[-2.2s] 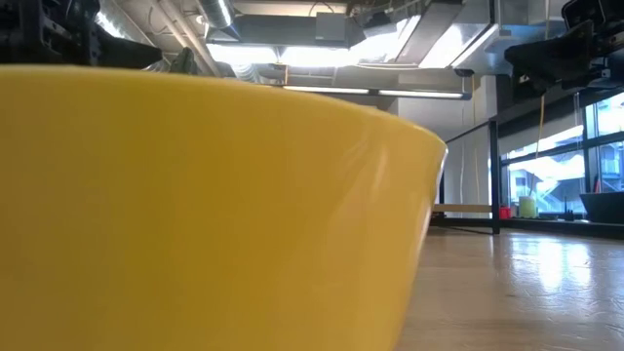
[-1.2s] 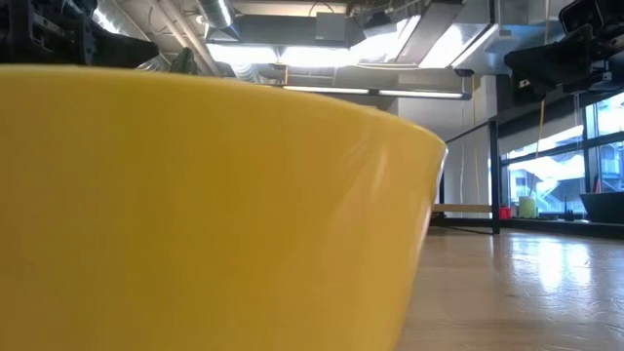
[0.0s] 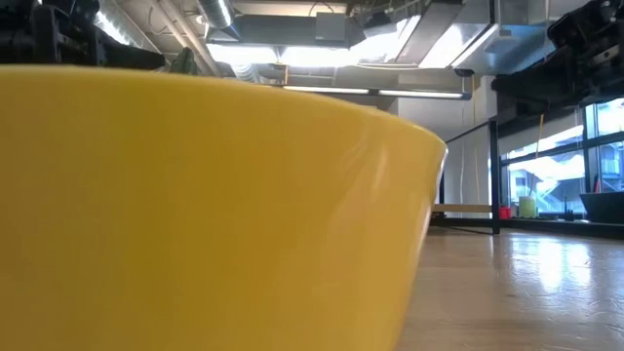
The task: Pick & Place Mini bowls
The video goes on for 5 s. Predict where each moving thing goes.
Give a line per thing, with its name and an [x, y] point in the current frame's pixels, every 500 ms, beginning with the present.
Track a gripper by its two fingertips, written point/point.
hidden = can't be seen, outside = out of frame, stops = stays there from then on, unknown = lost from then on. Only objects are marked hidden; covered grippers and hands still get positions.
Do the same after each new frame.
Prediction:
robot's left gripper: [164, 59]/[164, 59] [161, 51]/[160, 51] [160, 38]/[159, 38] stops
robot's right gripper: [492, 79]/[491, 80] [504, 3]/[502, 4] outside outside outside outside outside outside outside outside outside

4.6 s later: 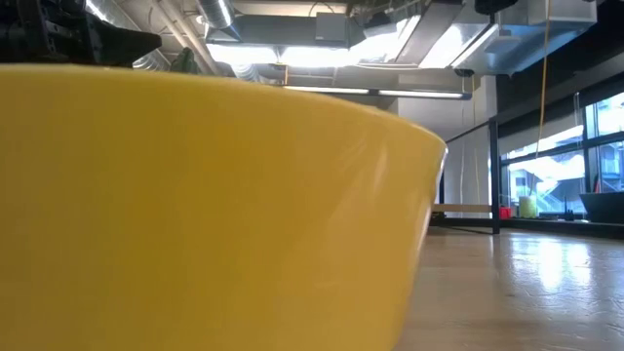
robot's left gripper: [160, 39]/[159, 39] [159, 38]/[159, 38] [162, 41]/[162, 41] [162, 41]/[162, 41] [162, 41]/[162, 41] [162, 42]/[162, 41] [159, 1]/[159, 1] outside [154, 24]/[153, 23] stops

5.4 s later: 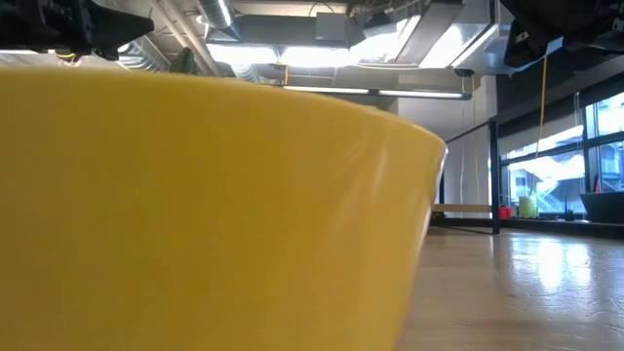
robot's left gripper: [152, 24]/[152, 24] [152, 25]/[152, 24] [152, 22]/[152, 22] [150, 17]/[150, 17] [141, 6]/[140, 6] [143, 8]/[142, 7] [144, 9]/[143, 9] [144, 9]/[143, 9] [146, 15]/[146, 15] stops
robot's right gripper: outside outside outside outside outside outside/[363, 1] [269, 97]/[279, 102] [258, 114]/[266, 131] [252, 182]/[263, 188] [261, 190]/[268, 194] [273, 160]/[273, 160]

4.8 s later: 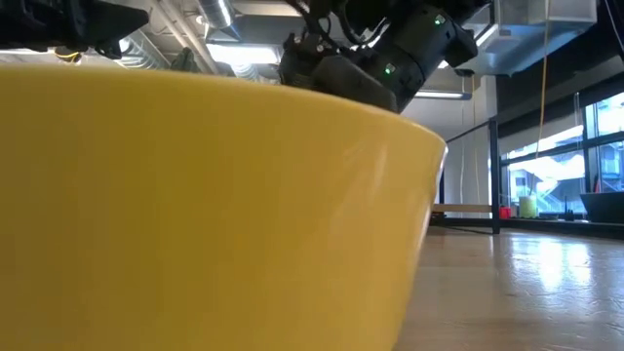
robot's right gripper: [264, 185]/[265, 185] [296, 62]/[296, 62] [351, 71]/[351, 71] [360, 127]/[360, 127] [361, 128]/[361, 128] [376, 152]/[376, 152] [365, 158]/[367, 158] [359, 136]/[366, 136] outside outside outside

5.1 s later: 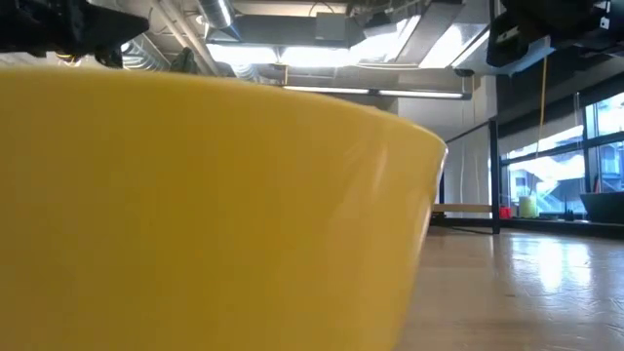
robot's left gripper: [147, 24]/[146, 23] outside outside outside outside outside outside [132, 21]/[132, 21] [132, 23]/[132, 23] [129, 20]/[129, 20] [109, 1]/[108, 0]
robot's right gripper: outside outside outside outside outside outside outside outside outside outside [526, 5]/[524, 6]

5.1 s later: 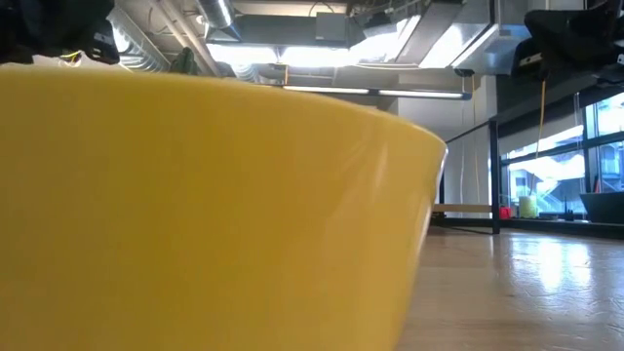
yellow mini bowl: hidden hidden hidden hidden hidden hidden hidden hidden [581, 47] [378, 20] [387, 100]
robot's left gripper: outside outside outside outside outside outside outside outside outside [131, 8]/[131, 8] [139, 16]/[139, 16]
robot's right gripper: [526, 5]/[524, 6] outside outside outside outside/[605, 65] outside/[601, 175] outside/[603, 234] outside [502, 13]/[499, 16] [377, 2]/[377, 3] [389, 84]/[389, 84]

